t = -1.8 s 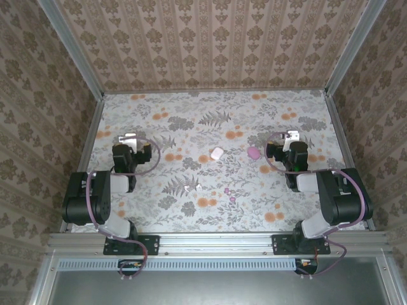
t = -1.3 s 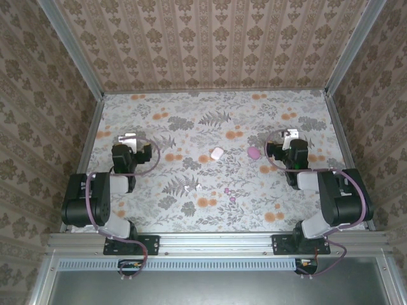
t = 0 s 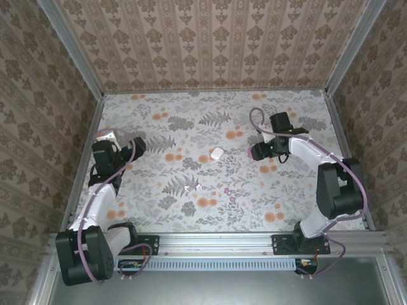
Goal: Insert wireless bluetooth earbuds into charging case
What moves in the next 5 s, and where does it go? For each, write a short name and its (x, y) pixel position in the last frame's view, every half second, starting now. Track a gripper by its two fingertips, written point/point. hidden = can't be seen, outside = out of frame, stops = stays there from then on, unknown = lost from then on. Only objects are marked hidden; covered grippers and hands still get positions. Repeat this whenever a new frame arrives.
pink earbud charging case: (254, 152) hidden hidden hidden hidden hidden (233, 140) (233, 139) (231, 135) (223, 117) (223, 116)
robot's left gripper: (123, 149)/(140, 140) (125, 150)/(142, 141) (125, 150)/(142, 141) (127, 150)/(145, 141) (146, 145)/(161, 137) (203, 135)/(214, 133) (220, 135)/(229, 134) (227, 139)/(233, 138) (228, 134)/(230, 133) (220, 118)/(221, 116) (220, 117)/(221, 115)
robot's right gripper: (254, 154)/(266, 150) (250, 158)/(261, 152) (249, 159)/(259, 153) (249, 158)/(258, 153) (245, 153)/(251, 148) (231, 147)/(236, 141) (228, 146)/(233, 139) (227, 145)/(232, 138) (229, 147)/(238, 134) (236, 137)/(244, 124) (226, 132)/(234, 116)

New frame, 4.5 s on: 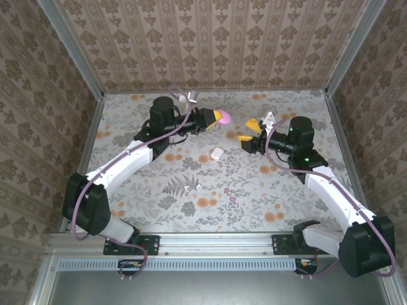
pink earbud charging case: (223, 117) (223, 116) (223, 115) (224, 116) (224, 120) (223, 129) stops
robot's left gripper: (220, 118)/(221, 116) (220, 117)/(221, 115) (220, 117)/(221, 115) (220, 118)/(222, 114) (199, 121)/(206, 129) (214, 132)/(217, 147) (217, 129)/(220, 141) (220, 130)/(222, 141) (220, 131)/(222, 140) stops
robot's right gripper: (237, 137)/(244, 124) (226, 132)/(234, 116) (221, 124)/(226, 110) (222, 123)/(225, 115) (225, 127)/(227, 120) (226, 134)/(226, 127) (226, 137)/(225, 129) (225, 138)/(224, 130) (225, 139)/(224, 131) (225, 140)/(224, 130) (226, 142)/(227, 128)

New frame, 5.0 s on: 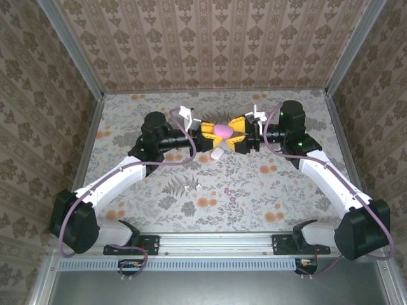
pink earbud charging case: (223, 132) (222, 130) (221, 128) (222, 128) (221, 128) (215, 129) (206, 129) (202, 128) (200, 128) stops
robot's left gripper: (220, 131)/(222, 137) (219, 130)/(221, 136) (219, 128)/(221, 134) (219, 129)/(221, 135) (219, 131)/(221, 137) (211, 133)/(214, 139) (203, 132)/(207, 139) (199, 133)/(203, 139) stops
robot's right gripper: (226, 142)/(227, 128) (228, 138)/(231, 125) (228, 134)/(231, 122) (228, 131)/(232, 119) (230, 121)/(237, 111) (243, 123)/(251, 122) (242, 155)/(248, 158) (235, 170)/(241, 172) (235, 176)/(241, 177) (233, 184)/(240, 186) (231, 187)/(238, 188)

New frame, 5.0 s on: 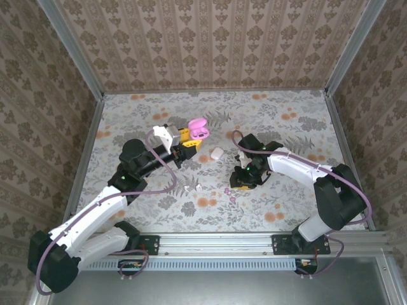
robot's right gripper: (231, 187)/(238, 188) (229, 195)/(235, 195) (227, 196)/(234, 195) (231, 198)/(238, 197) (232, 194)/(239, 193) (233, 195)/(240, 195) (232, 197)/(238, 197) (232, 198)/(238, 198) (232, 198)/(237, 198) stops

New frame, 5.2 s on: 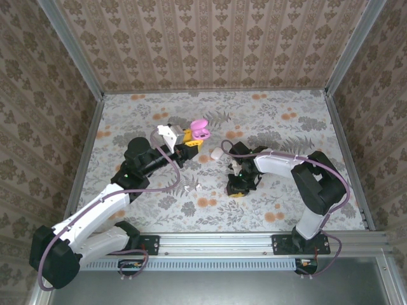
pink earbud charging case: (200, 130) (206, 135) (212, 140) (216, 144) (218, 144) stops
robot's left gripper: (197, 134)/(202, 140) (203, 139)/(207, 144) (210, 144)/(214, 149) (213, 147)/(217, 153) (215, 147)/(218, 153) stops
robot's right gripper: (229, 195)/(233, 196) (230, 174)/(234, 173) (233, 157)/(238, 157) (229, 149)/(233, 149) (225, 148)/(229, 147) (224, 148)/(228, 147) (223, 146)/(226, 146) (222, 147)/(226, 146) (222, 147)/(226, 146) (221, 147)/(226, 146) (218, 147)/(226, 145)

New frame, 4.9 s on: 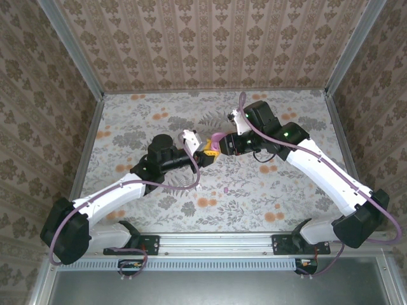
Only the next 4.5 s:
pink earbud charging case: (219, 142) (218, 139) (218, 139) (217, 138) (215, 136) (210, 134) (202, 132) stops
pink earbud: hidden (221, 143) (221, 143) (220, 143) (218, 140) (213, 137) (207, 134) stops
robot's left gripper: (216, 145)/(219, 151) (216, 142)/(220, 149) (215, 141)/(219, 148) (215, 141)/(218, 148) (214, 140)/(217, 147) (206, 137)/(210, 144) (198, 134)/(203, 141) stops
robot's right gripper: (218, 147)/(226, 145) (226, 143)/(234, 142) (226, 140)/(233, 140) (221, 139)/(227, 140) (241, 134)/(248, 136) (242, 172)/(249, 176) (230, 188)/(237, 190) (223, 189)/(229, 189) stops

